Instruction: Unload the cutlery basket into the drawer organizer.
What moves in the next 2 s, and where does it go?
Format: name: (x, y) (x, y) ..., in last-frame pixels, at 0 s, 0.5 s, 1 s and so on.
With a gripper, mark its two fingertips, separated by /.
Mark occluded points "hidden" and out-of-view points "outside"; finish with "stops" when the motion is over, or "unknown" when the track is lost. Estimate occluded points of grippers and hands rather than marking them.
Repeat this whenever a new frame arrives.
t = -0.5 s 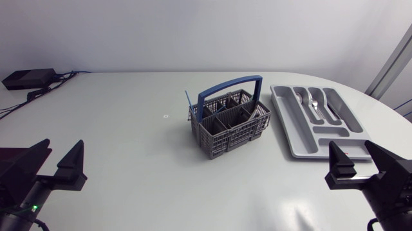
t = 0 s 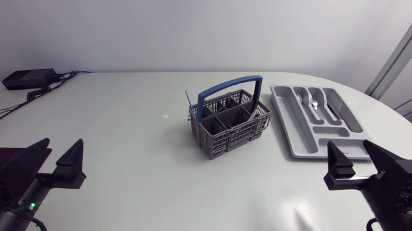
robot's left gripper: (49, 138)/(85, 140) (91, 110)/(122, 110) (152, 101)/(177, 112) (187, 100)/(205, 110) (196, 101)/(203, 105)
robot's right gripper: (326, 143)/(364, 143) (311, 125)/(346, 123) (284, 136)/(313, 129) (274, 148)/(298, 134) (266, 153)/(288, 138)

